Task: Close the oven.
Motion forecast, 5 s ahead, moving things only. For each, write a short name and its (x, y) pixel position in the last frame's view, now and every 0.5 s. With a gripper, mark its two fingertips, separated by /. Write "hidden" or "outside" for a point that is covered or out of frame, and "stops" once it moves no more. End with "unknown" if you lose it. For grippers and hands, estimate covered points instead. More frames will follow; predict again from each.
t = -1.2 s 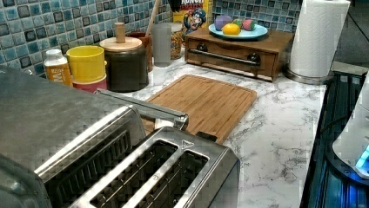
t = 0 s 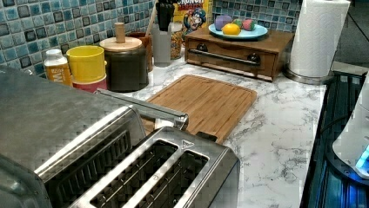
glass oven door with metal handle: (131, 126) (131, 126) (131, 126) (131, 126) (131, 126) (131, 126) (131, 126) (131, 126) (131, 126) (131, 126) (127, 120)
black robot gripper: (163, 31)/(165, 30) (170, 52)/(173, 51) (167, 70)/(170, 69) (146, 83)/(149, 81) (148, 96)/(152, 93) (157, 108)/(160, 106) (154, 112)/(157, 110) (151, 116)/(154, 114) (150, 117)/(153, 115) (148, 114)/(152, 111) (143, 101)/(147, 99)

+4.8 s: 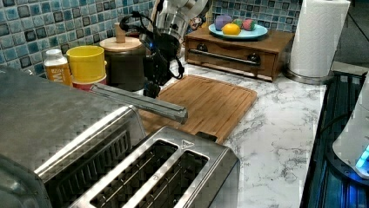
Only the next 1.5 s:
glass oven door with metal handle: (129, 123) (123, 115) (110, 113) (97, 115)
black robot gripper: (147, 108)/(150, 106) (137, 91)/(141, 89) (111, 87)/(115, 84) (94, 87)/(99, 86)

